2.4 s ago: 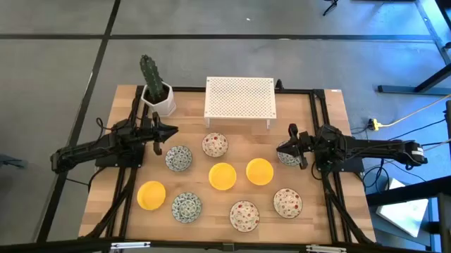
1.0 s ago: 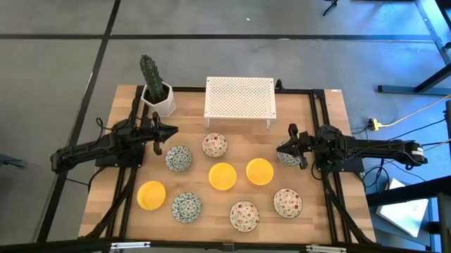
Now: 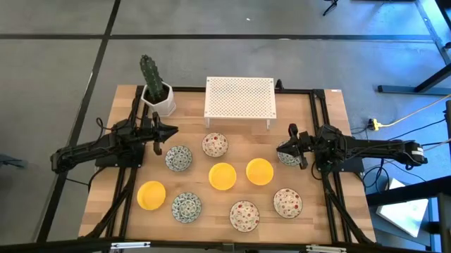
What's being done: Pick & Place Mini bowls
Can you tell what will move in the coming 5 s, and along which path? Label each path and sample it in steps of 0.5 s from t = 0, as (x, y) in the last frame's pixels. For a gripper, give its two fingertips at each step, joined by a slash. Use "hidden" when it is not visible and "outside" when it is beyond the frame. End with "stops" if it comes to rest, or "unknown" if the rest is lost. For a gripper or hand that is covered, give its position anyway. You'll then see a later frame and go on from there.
blue patterned bowl: (179, 158) (179, 158) (179, 158) (179, 158) (179, 158) (179, 158) (179, 158) (187, 148) (202, 107) (211, 84) (217, 83)
robot's left gripper: (178, 128)/(178, 130) (178, 128)/(178, 130) (177, 127)/(178, 129) (177, 123)/(178, 125) (179, 125)/(182, 130) (178, 132)/(181, 140) (179, 142)/(180, 149) (181, 146)/(181, 147) (199, 95)/(199, 95) (206, 81)/(206, 81) (209, 78)/(211, 79)
robot's right gripper: (276, 151)/(276, 150) (276, 151)/(276, 150) (276, 151)/(276, 150) (281, 121)/(281, 120) (278, 126)/(278, 126) (282, 115)/(283, 114) (270, 122)/(270, 121) (271, 120)/(271, 119) (267, 121)/(267, 121) (261, 123)/(261, 123) (263, 117)/(263, 116)

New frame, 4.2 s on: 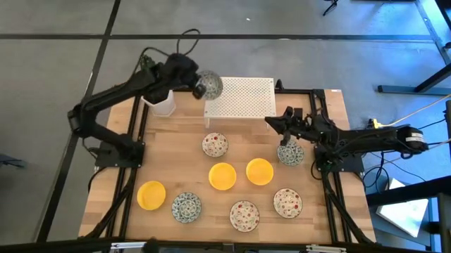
blue patterned bowl: (208, 85) (214, 84) (220, 83) stops
blue patterned bowl: (290, 153) (290, 153) (290, 153) (290, 153) (290, 153) (290, 153) (290, 153) (285, 151) (277, 147) (269, 143) (250, 118)
robot's left gripper: (200, 77)/(200, 77) (208, 82)/(209, 82) (209, 77)/(212, 79) (209, 75)/(211, 80) (232, 130)/(232, 137) (272, 149)/(270, 155) (285, 159)/(281, 165) (283, 159)/(280, 164) (280, 161)/(280, 161) (262, 154)/(262, 154) (228, 95)/(228, 95)
robot's right gripper: (265, 118)/(265, 117) (262, 120)/(262, 120) (263, 117)/(263, 117) (264, 120)/(265, 119) (290, 128)/(292, 127) stops

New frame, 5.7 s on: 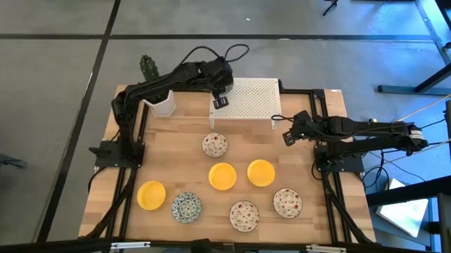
blue patterned bowl: (187, 207) (187, 207) (187, 207) (187, 207) (187, 207) (187, 206) (194, 194) (211, 122) (223, 74) (221, 78) (220, 79)
robot's left gripper: (223, 87)/(223, 87) (225, 85)/(226, 88) (215, 96)/(216, 101) (194, 160)/(194, 165) (190, 188)/(190, 196) (187, 189)/(187, 194) (197, 182)/(197, 182) (211, 78)/(211, 78) (213, 69)/(214, 69) (208, 70)/(211, 72) (205, 69)/(210, 74)
robot's right gripper: (290, 129)/(292, 128) (289, 129)/(292, 127) (289, 127)/(291, 126) (288, 128)/(290, 127) (279, 125)/(282, 123) stops

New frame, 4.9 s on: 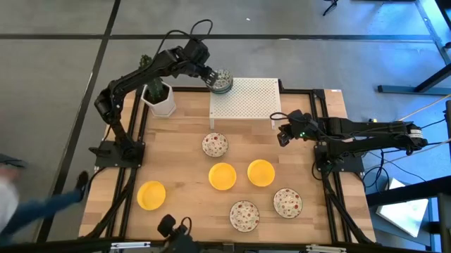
red floral bowl: (215, 145) (215, 145) (215, 145) (215, 145) (219, 144) (233, 127) (245, 102) stops
robot's left gripper: (205, 70)/(210, 73) (203, 98)/(205, 105) (208, 150)/(206, 157) (211, 152)/(209, 158) (211, 157)/(211, 157) (229, 141)/(229, 142) (243, 110)/(243, 110) (242, 113)/(241, 114) (240, 112)/(240, 113) (241, 102)/(240, 109) (227, 107)/(228, 116)
robot's right gripper: (279, 128)/(281, 126) (280, 128)/(282, 126) (276, 129)/(279, 127) (275, 130)/(277, 128) (275, 130)/(277, 128) (275, 130)/(277, 128) (275, 130)/(277, 129) (275, 127)/(277, 125) (274, 127)/(277, 125) (273, 128)/(275, 126) (285, 151)/(286, 149)

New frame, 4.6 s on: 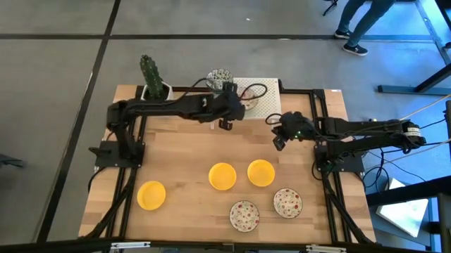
red floral bowl: (288, 203) (288, 203) (288, 203) (288, 203) (276, 170) (257, 113) (245, 93) (243, 97) stops
robot's left gripper: (239, 99)/(238, 107) (223, 109)/(224, 118) (213, 111)/(216, 119) (211, 113)/(213, 120) (210, 112)/(211, 116) (208, 110)/(210, 113) (208, 115)/(209, 118) (206, 114)/(207, 118) (204, 114)/(206, 118) (199, 109)/(201, 112) (202, 111)/(203, 114)
robot's right gripper: (272, 130)/(273, 128) (284, 163)/(285, 160) (291, 198)/(296, 187) (291, 195)/(292, 191) (285, 174)/(285, 174) (271, 90)/(271, 90) (254, 92)/(255, 92) (251, 95)/(252, 95) (255, 90)/(260, 88) (274, 136)/(277, 132) (265, 163)/(268, 159)

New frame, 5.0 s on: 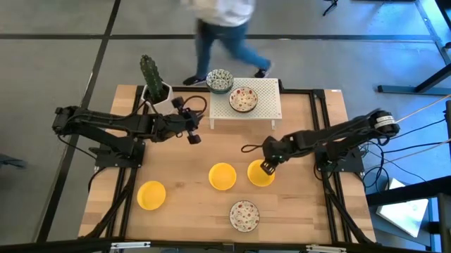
yellow bowl: (261, 173) (261, 174) (267, 126) (270, 93) (268, 83) stops
robot's right gripper: (265, 163)/(268, 159) (265, 167)/(266, 166) (274, 127)/(274, 127) (289, 79)/(290, 79) (279, 82)/(280, 82) (276, 77)/(283, 75) (253, 99)/(256, 97) (255, 98)/(255, 97) (254, 98)/(254, 98) (243, 146)/(244, 143) (244, 195)/(244, 188)

